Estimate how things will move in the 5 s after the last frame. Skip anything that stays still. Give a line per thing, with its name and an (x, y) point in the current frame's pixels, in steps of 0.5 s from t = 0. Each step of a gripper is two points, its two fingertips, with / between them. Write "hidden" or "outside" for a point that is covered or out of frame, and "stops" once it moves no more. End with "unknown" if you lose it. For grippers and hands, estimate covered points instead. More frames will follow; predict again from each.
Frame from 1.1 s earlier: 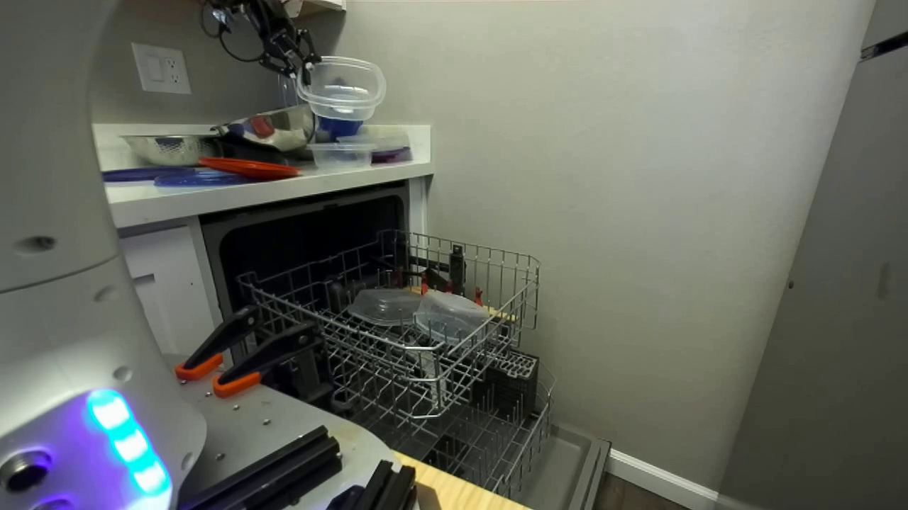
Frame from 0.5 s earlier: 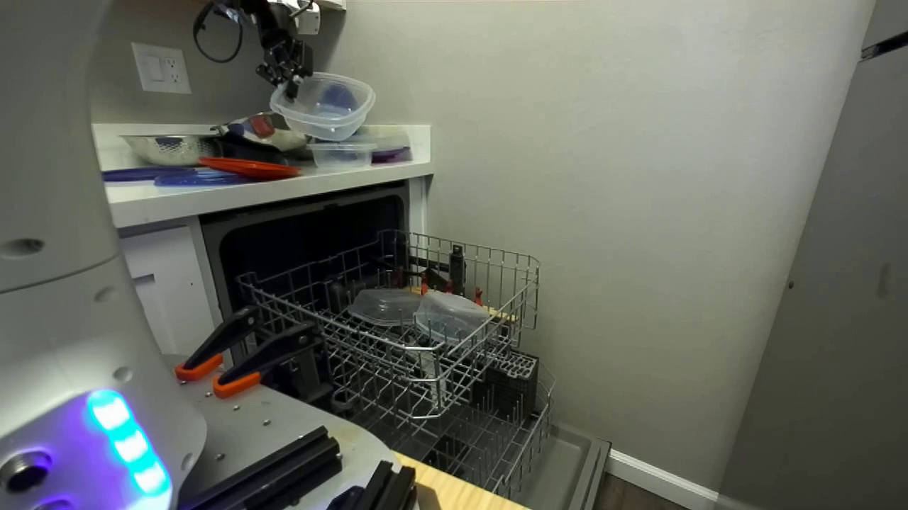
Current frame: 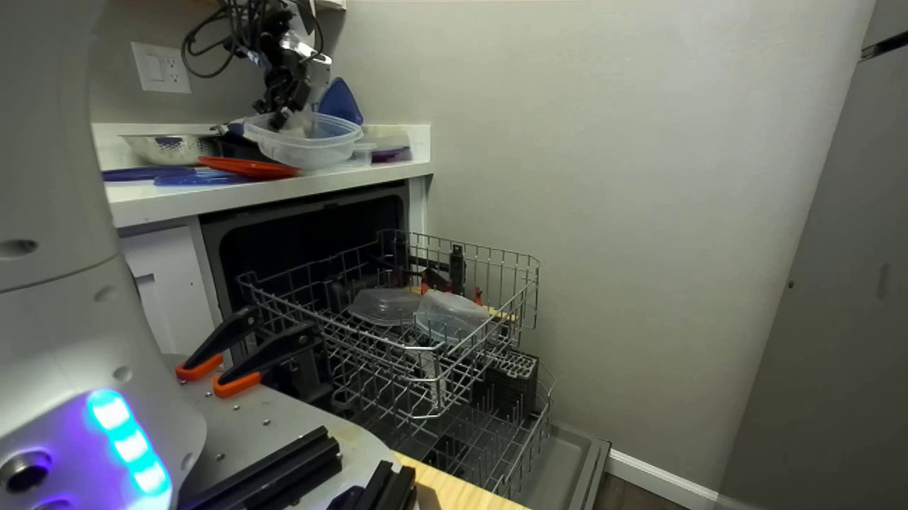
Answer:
clear plastic container: (302, 140) (295, 127) (288, 114) (282, 106) (281, 122) (278, 124) (274, 136) (267, 145) (256, 148) stops
red plastic lid: (250, 167) (250, 167) (250, 167) (250, 167) (250, 167) (250, 167) (249, 167) (243, 167) (234, 167) stops
gripper: (277, 129)/(275, 130) (266, 103)/(264, 104) (262, 91)/(261, 92) (278, 99)/(277, 101) (276, 112)/(276, 113) (284, 113)/(284, 114) (285, 119)/(286, 120) (282, 140)/(283, 141) (270, 140)/(272, 141) (263, 145)/(271, 147) (239, 129)/(250, 137)

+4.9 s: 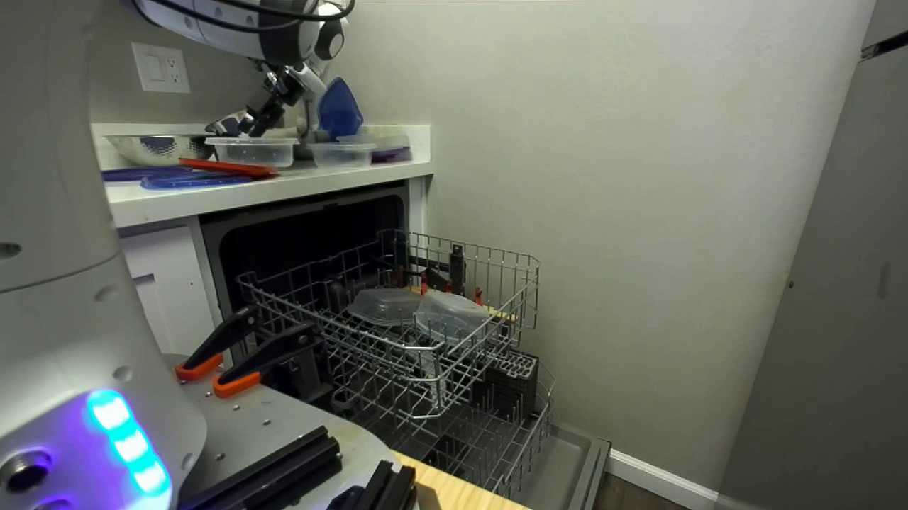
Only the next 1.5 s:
gripper: (243, 133)/(254, 140) (230, 114)/(240, 125) (226, 109)/(235, 124) (212, 83)/(219, 109)

